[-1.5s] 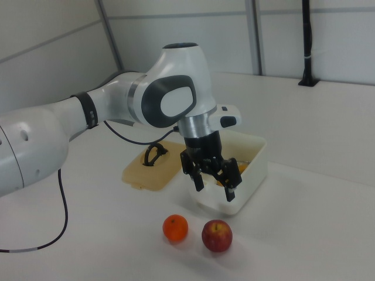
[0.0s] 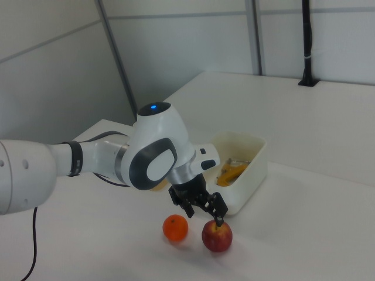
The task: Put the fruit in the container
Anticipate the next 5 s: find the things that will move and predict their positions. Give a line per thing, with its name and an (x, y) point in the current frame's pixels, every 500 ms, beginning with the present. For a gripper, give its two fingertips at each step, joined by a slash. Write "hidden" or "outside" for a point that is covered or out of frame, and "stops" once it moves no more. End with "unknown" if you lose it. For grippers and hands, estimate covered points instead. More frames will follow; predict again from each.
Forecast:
red apple: (217, 236) (216, 236) (217, 236) (219, 233) (221, 231) (223, 225) (225, 209) (227, 193) (227, 187) stops
gripper: (221, 223)/(194, 215) (220, 233)/(193, 226) (225, 235)/(198, 229) (233, 232)/(206, 226) (235, 238)/(210, 235) (234, 215)/(210, 211) (228, 171)/(205, 165) (221, 163)/(198, 155) (204, 184)/(179, 176) (184, 217)/(159, 211) (188, 231)/(163, 227)

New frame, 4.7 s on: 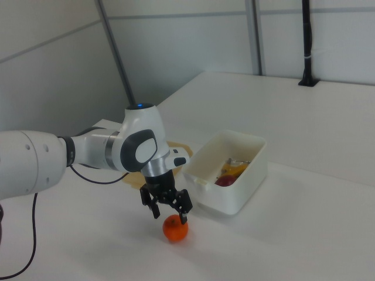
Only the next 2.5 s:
orange: (175, 228) (177, 228) (185, 204) (195, 173) (203, 161) (204, 183)
gripper: (184, 221)/(159, 216) (187, 233)/(164, 230) (184, 220)/(164, 218) (198, 169)/(177, 164) (214, 165)/(192, 159) (208, 174)/(183, 169)

